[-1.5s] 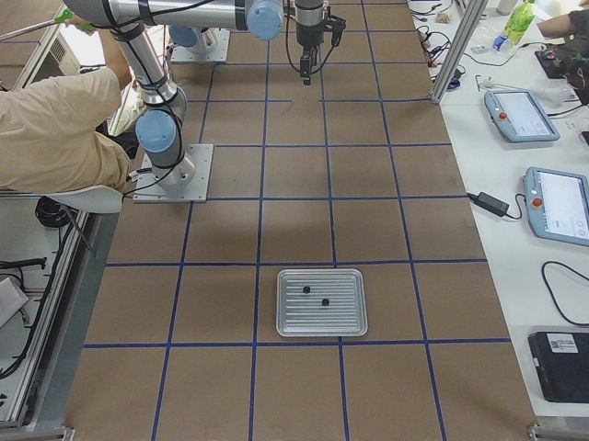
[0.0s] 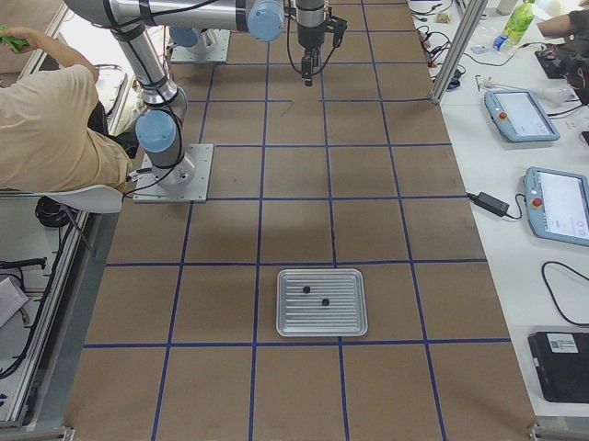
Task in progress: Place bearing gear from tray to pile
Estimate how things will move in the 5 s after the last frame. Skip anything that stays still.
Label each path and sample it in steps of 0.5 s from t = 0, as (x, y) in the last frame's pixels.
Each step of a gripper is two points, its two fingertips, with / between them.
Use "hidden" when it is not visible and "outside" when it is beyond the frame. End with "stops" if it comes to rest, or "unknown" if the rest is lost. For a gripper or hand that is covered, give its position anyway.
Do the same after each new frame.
robot's right gripper: (315, 67)/(309, 85) (315, 67)/(309, 85) (315, 68)/(309, 86) (319, 80)/(314, 99) (320, 118)/(320, 140) (319, 175)/(323, 201) (319, 231)/(329, 257) (318, 254)/(329, 280) (310, 266)/(319, 291) (304, 274)/(311, 295) (304, 280)/(310, 298)

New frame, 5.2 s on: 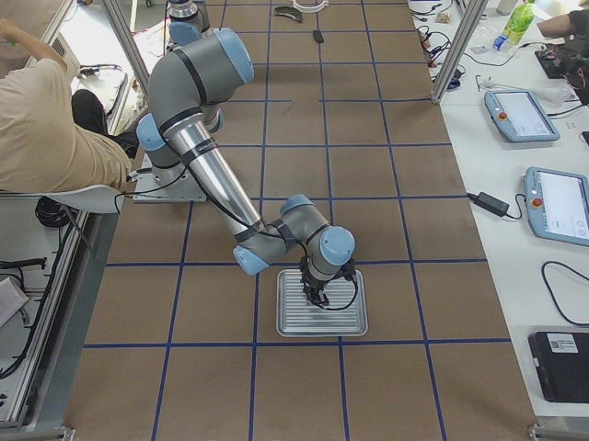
small black bearing gear: (306, 289) (306, 289) (308, 286) (322, 239) (337, 192) (350, 145) (334, 109) (321, 89) (312, 90) (307, 91) hidden
robot's left gripper: outside outside outside outside outside outside outside outside outside outside (321, 3)/(322, 14)
robot's right gripper: (304, 282)/(310, 298) (304, 284)/(308, 296) (305, 287)/(307, 294) (316, 271)/(318, 278) (341, 210)/(343, 216) (350, 143)/(351, 148) (337, 96)/(336, 101) (324, 86)/(323, 90) (314, 88)/(313, 92) (306, 90)/(305, 94) (305, 91)/(304, 97)

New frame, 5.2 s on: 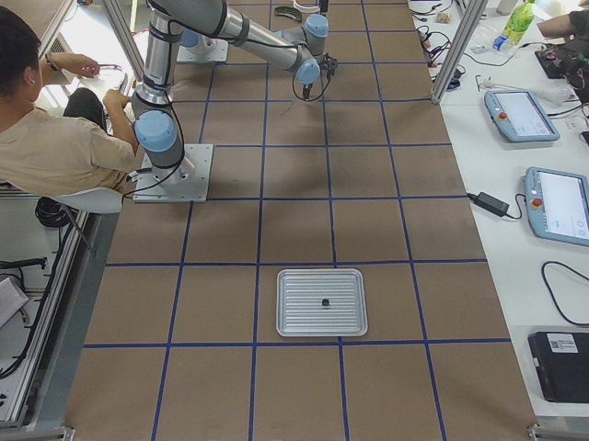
small black bearing gear: hidden hidden hidden hidden (307, 91) (308, 90) (312, 79) (307, 58) (296, 33) (296, 30) (295, 28)
robot's left gripper: (320, 10)/(321, 21) (318, 36)/(320, 47) (313, 59)/(315, 71) (307, 78)/(308, 91) (304, 86)/(305, 98) (304, 92)/(305, 99) (309, 85)/(310, 88) (309, 51)/(309, 55) (294, 32)/(294, 35) (288, 29)/(288, 32) (290, 28)/(290, 31)
robot's right gripper: (308, 88)/(305, 97) (324, 90)/(319, 106) (334, 119)/(332, 138) (334, 164)/(337, 186) (325, 213)/(333, 238) (329, 259)/(342, 284) (331, 280)/(344, 304) (329, 288)/(338, 306) (328, 291)/(337, 308) (327, 292)/(335, 308) (329, 296)/(333, 305)

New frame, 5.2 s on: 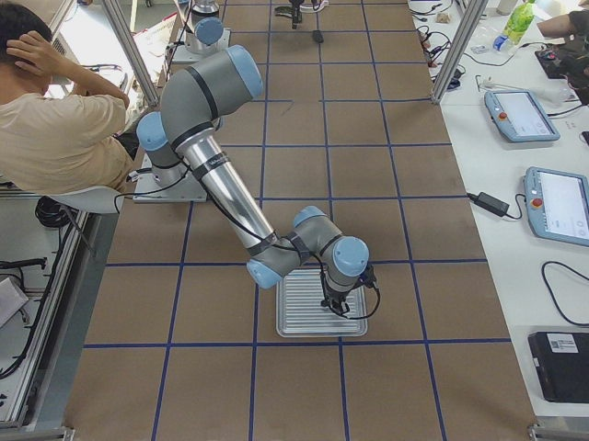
small black bearing gear: (325, 301) (335, 269) (346, 237) (352, 199) (347, 144) (337, 101) (321, 88) (315, 89) (309, 91) stops
robot's left gripper: (292, 27)/(292, 29) (294, 27)/(294, 29) (295, 23)/(295, 30) (299, 12)/(299, 23) (307, 5)/(308, 17) outside outside outside outside outside/(307, 8) (311, 35)/(311, 48)
robot's right gripper: (328, 298)/(331, 304) (327, 301)/(329, 305) (344, 262)/(346, 266) (362, 190)/(363, 193) (359, 130)/(359, 133) (341, 96)/(341, 99) (322, 84)/(321, 87) (309, 84)/(308, 87) (317, 74)/(315, 87) (329, 71)/(327, 90) (333, 75)/(331, 95)

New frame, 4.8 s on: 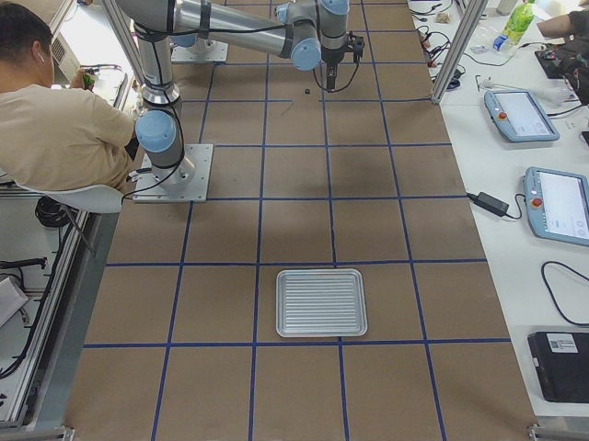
robot's left gripper: (309, 19)/(310, 31) (312, 57)/(314, 70) (306, 78)/(307, 92) (303, 84)/(304, 97) (305, 89)/(306, 97) (308, 89)/(308, 92) (312, 68)/(312, 71) (310, 39)/(309, 42) (305, 20)/(305, 23) (302, 20)/(301, 23) (303, 25)/(303, 28)
robot's right gripper: (332, 72)/(330, 91) (331, 78)/(329, 98) (328, 71)/(325, 91) (325, 66)/(323, 85) (325, 67)/(323, 86) (325, 70)/(323, 87) (324, 67)/(322, 85) stops

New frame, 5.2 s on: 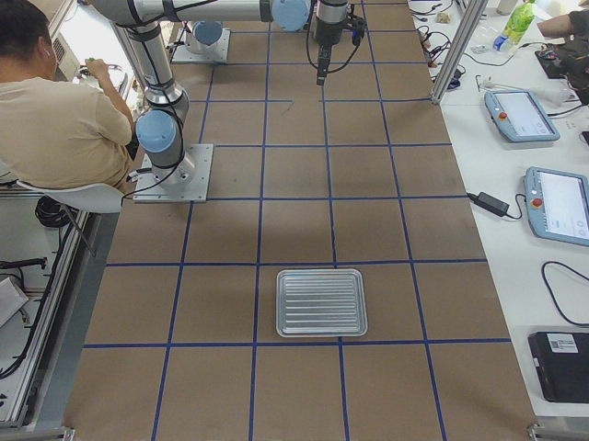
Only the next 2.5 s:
robot's left gripper: (304, 24)/(303, 29) (307, 14)/(305, 24) outside/(312, 8) outside outside outside

